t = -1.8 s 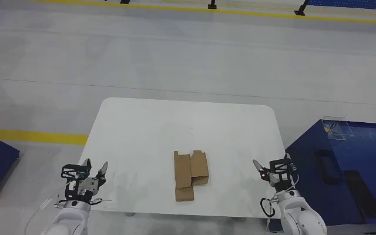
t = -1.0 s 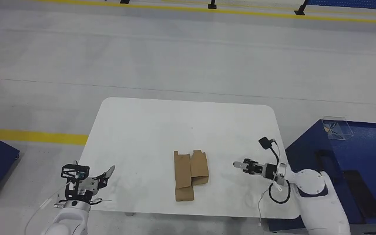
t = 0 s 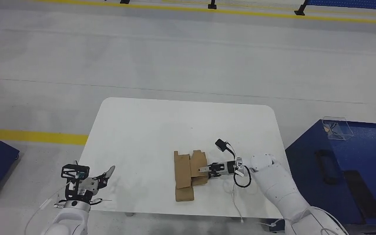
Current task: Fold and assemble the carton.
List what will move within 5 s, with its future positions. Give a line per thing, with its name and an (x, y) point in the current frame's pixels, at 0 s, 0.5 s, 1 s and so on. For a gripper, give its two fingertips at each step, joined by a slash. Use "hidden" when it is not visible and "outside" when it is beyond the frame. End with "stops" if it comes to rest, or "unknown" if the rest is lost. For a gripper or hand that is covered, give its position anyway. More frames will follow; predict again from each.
brown cardboard carton: (190, 173) (198, 158) (205, 142) (207, 141) (207, 146) (204, 135) (198, 114) (196, 113) (198, 108) (206, 119) (208, 135)
robot's right gripper: (199, 170)/(203, 173) (196, 155)/(196, 155) (219, 142)/(219, 142) (223, 149)/(222, 149) (235, 152)/(234, 153) (201, 135)/(201, 135) (205, 124)/(205, 124) (207, 121)/(207, 121) (208, 118)/(208, 118) (251, 127)/(250, 127) (218, 152)/(218, 151)

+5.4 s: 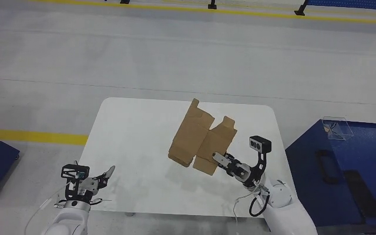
brown cardboard carton: (203, 139) (289, 94) (220, 154) (203, 163) (247, 134) (201, 156) (190, 161) (200, 151) (191, 157) (210, 147) (213, 150)
robot's right gripper: (213, 154)/(212, 154) (284, 120)/(284, 120) (239, 160)/(240, 160) (225, 169)/(225, 169) (252, 153)/(253, 153) (204, 175)/(204, 175) (202, 177)/(202, 176) (229, 152)/(229, 152) (202, 163)/(202, 163) (229, 153)/(229, 154) (236, 164)/(236, 163)

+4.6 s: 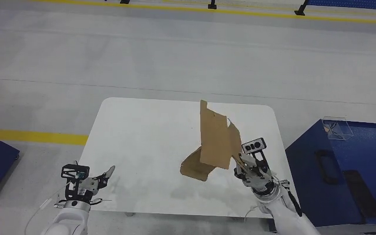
brown cardboard carton: (215, 143) (213, 152) (211, 154) (204, 155) (190, 162) (186, 159) (188, 151) (197, 127) (202, 123) (203, 127) (196, 148)
robot's left gripper: (76, 163)/(115, 167) (76, 163)/(115, 167) (76, 163)/(115, 167) (98, 147)/(115, 138) (154, 153)/(160, 142) (171, 154)/(175, 150) (175, 154)/(175, 154) (181, 122)/(181, 121) (194, 125)/(194, 125) (186, 127)/(175, 118) (151, 119)/(129, 106)
robot's right gripper: (238, 155)/(238, 155) (229, 168)/(229, 168) (222, 169)/(222, 169) (216, 164)/(215, 164) (203, 171)/(203, 171) (201, 167)/(201, 167) (209, 161)/(197, 167) (234, 153)/(211, 139) (218, 150)/(208, 139) (211, 144)/(210, 144) (204, 157)/(204, 157)

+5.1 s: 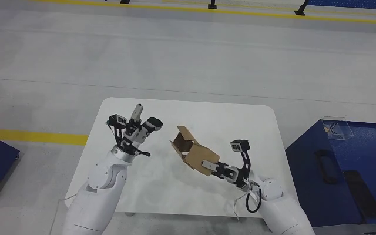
brown cardboard carton: (194, 153) (192, 170) (196, 169) (200, 168) (201, 169) (197, 173) (197, 174) (197, 171) (197, 161) (197, 151) (198, 144)
robot's left gripper: (159, 119)/(139, 105) (191, 138)/(185, 120) (195, 148)/(186, 127) (183, 147)/(191, 137) (158, 159)/(186, 161) (158, 161)/(186, 163) (165, 163)/(192, 167) (179, 171)/(185, 173) (186, 166)/(186, 166) (195, 159)/(195, 159) (201, 157)/(201, 156)
robot's right gripper: (201, 162)/(201, 162) (200, 179)/(200, 179) (208, 176)/(208, 175) (207, 176)/(207, 175) (209, 176)/(209, 176) (205, 182)/(205, 181) (209, 180)/(209, 180) (206, 183)/(205, 183) (235, 168)/(223, 155) (242, 149)/(232, 141) (228, 153)/(225, 144)

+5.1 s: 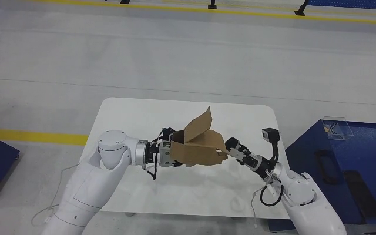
brown cardboard carton: (199, 144) (198, 142) (197, 139) (198, 139) (201, 140) (203, 146) (201, 143) (203, 149) (204, 156) stops
robot's left gripper: (200, 156)/(200, 156) (199, 154)/(199, 153) (201, 153)/(201, 153) (203, 156)/(203, 156) (204, 155)/(204, 155) (205, 159)/(205, 159) (204, 156)/(204, 156) (204, 159)/(204, 159) (207, 171)/(207, 170) (206, 168)/(207, 168) (207, 166)/(207, 166)
robot's right gripper: (230, 151)/(226, 143) (213, 164)/(213, 156) (213, 164)/(212, 157) (225, 157)/(219, 149) (220, 168)/(214, 156) (227, 155)/(225, 145) (218, 164)/(217, 151) (227, 151)/(226, 142) (219, 152)/(220, 143) (237, 146)/(231, 137) (225, 159)/(222, 147)

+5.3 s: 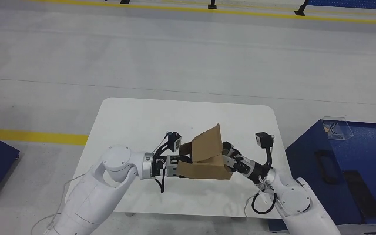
brown cardboard carton: (206, 158) (202, 149) (199, 144) (200, 143) (201, 142) (200, 141) (199, 141) (198, 140) (197, 140) stops
robot's left gripper: (208, 167)/(208, 167) (208, 167)/(208, 167) (200, 150)/(200, 150) (204, 152)/(204, 152) (205, 154)/(205, 154) (205, 151)/(205, 151) (199, 147)/(199, 146) (199, 149)/(199, 148) (201, 150)/(202, 149) stops
robot's right gripper: (220, 158)/(219, 147) (220, 157)/(219, 146) (238, 146)/(234, 138) (217, 154)/(219, 145) (222, 150)/(224, 141) (225, 129)/(239, 121) (217, 128)/(235, 120) (206, 132)/(228, 123) (203, 140)/(224, 130) (215, 134)/(234, 127) (214, 153)/(226, 143)

